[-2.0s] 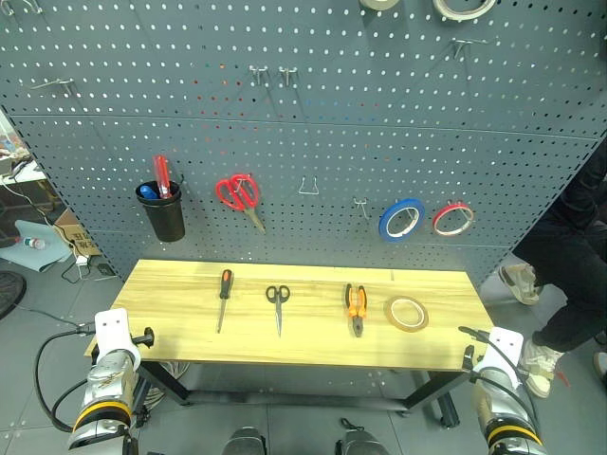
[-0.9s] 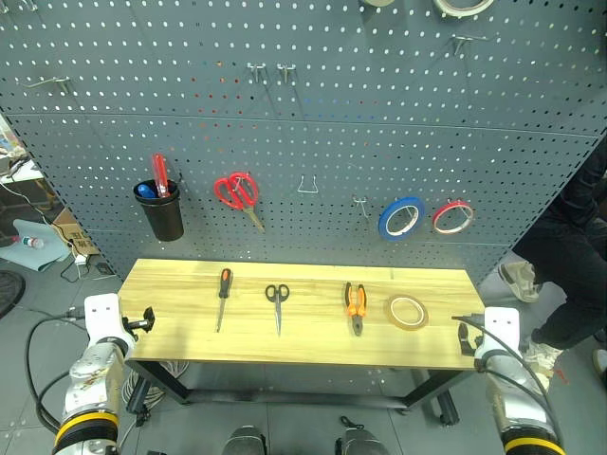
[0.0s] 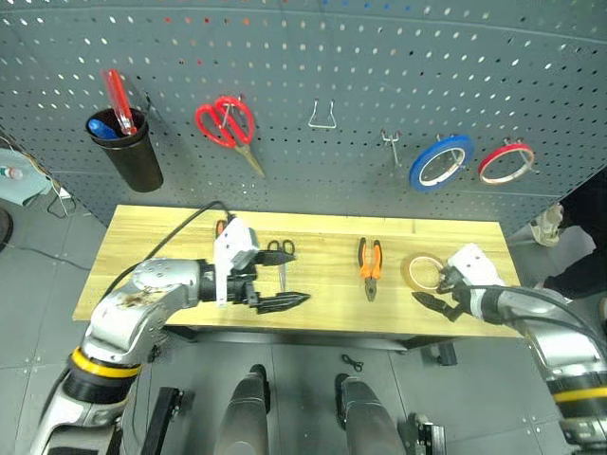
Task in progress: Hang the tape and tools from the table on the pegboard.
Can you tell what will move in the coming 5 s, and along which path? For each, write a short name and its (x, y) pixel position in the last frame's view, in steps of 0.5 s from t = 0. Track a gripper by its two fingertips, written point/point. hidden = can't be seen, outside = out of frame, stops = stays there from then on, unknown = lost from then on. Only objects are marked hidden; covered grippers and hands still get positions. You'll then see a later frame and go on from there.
yellow tape roll: (424, 272) (424, 263) (420, 263) (419, 220) (418, 166) (406, 163) (401, 168) (399, 172) stops
orange and black pliers: (370, 267) (370, 260) (368, 259) (368, 260) (368, 260) (369, 262) (370, 264) (372, 266) (362, 178) (351, 90) (340, 24)
left gripper: (296, 257)/(311, 297) (326, 255)/(334, 297) (335, 253)/(346, 294) (321, 230)/(334, 260) (303, 203)/(317, 220) (289, 213)/(304, 230) (273, 239)/(289, 258) (259, 264)/(276, 283) (254, 213)/(268, 226) (248, 162)/(260, 168) (239, 116)/(249, 116)
right gripper: (412, 294)/(439, 270) (405, 290)/(423, 266) (408, 279)/(418, 270) (400, 242)/(409, 234) (390, 196)/(399, 187) (377, 209)/(389, 201) (368, 240)/(385, 235) (362, 264)/(378, 263) (345, 179)/(362, 179) (328, 94)/(347, 95) (313, 30)/(332, 33)

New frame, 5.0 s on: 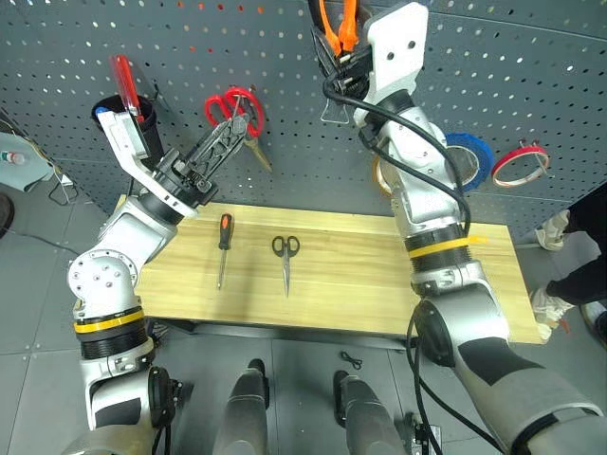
yellow tape roll: (399, 173) (401, 172) (401, 171) (403, 171) (408, 173) (412, 173) (406, 172) (406, 172) (393, 170) (395, 170) (397, 171)
orange and black pliers: (340, 24) (350, 50) (361, 57) (340, 43) (340, 87) (346, 98) (342, 98) (342, 98) (329, 97) stops
black-handled scissors: (285, 261) (285, 261) (285, 261) (285, 261) (287, 261) (289, 261) (288, 261) (288, 261) (283, 262) (261, 201) (239, 140)
left gripper: (239, 116)/(249, 116) (237, 124)/(247, 125) (236, 131)/(246, 132) (235, 128)/(245, 128) (236, 128)/(246, 129) (232, 191)/(256, 196) (243, 263)/(288, 266) (261, 270)/(303, 272) (277, 271)/(285, 271) (253, 220)/(261, 221) (229, 169)/(238, 172)
right gripper: (313, 30)/(332, 33) (329, 60)/(347, 64) (341, 72)/(360, 78) (321, 55)/(339, 62) (322, 103)/(340, 105) (334, 181)/(366, 149) (334, 269)/(349, 231) (338, 267)/(352, 229) (339, 264)/(354, 227) (323, 194)/(346, 154) (308, 125)/(338, 82)

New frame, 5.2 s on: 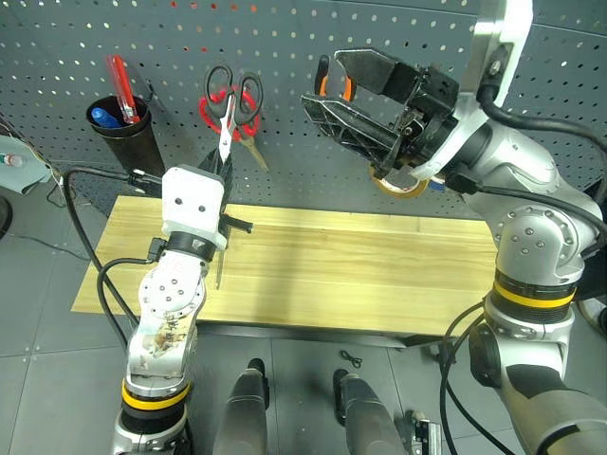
yellow tape roll: (398, 172) (396, 172) (398, 171) (400, 166) (401, 161) (403, 157) (410, 162) (418, 169) (425, 172) (425, 173) (421, 174)
orange and black pliers: (334, 96) (334, 96) (334, 96) (334, 91) (334, 82) (336, 76) (347, 81) (361, 90) (370, 94) stops
black-handled scissors: (230, 116) (234, 134) (240, 133) (243, 124) (240, 117) (239, 111) (246, 112) (262, 115) (272, 114) (276, 118) (272, 119)
orange and black screwdriver: (222, 249) (222, 249) (221, 249) (220, 247) (218, 244) (217, 241) (217, 237) hidden (142, 35) (146, 65) (152, 83)
left gripper: (219, 149)/(229, 152) (213, 174)/(241, 176) (189, 217)/(233, 217) (185, 238)/(221, 238) (200, 228)/(222, 228) (213, 222)/(224, 222) (214, 227)/(226, 229) outside (136, 18)/(154, 18) (149, 58)/(188, 68) (213, 197)/(263, 225)
right gripper: (302, 98)/(335, 53) (301, 106)/(334, 60) (288, 187)/(313, 141) (274, 249)/(291, 205) (273, 239)/(289, 196) (275, 228)/(291, 185) (274, 140)/(300, 103) (265, 24)/(303, 2) (278, 34)/(318, 12) (302, 115)/(336, 87) (333, 248)/(360, 222)

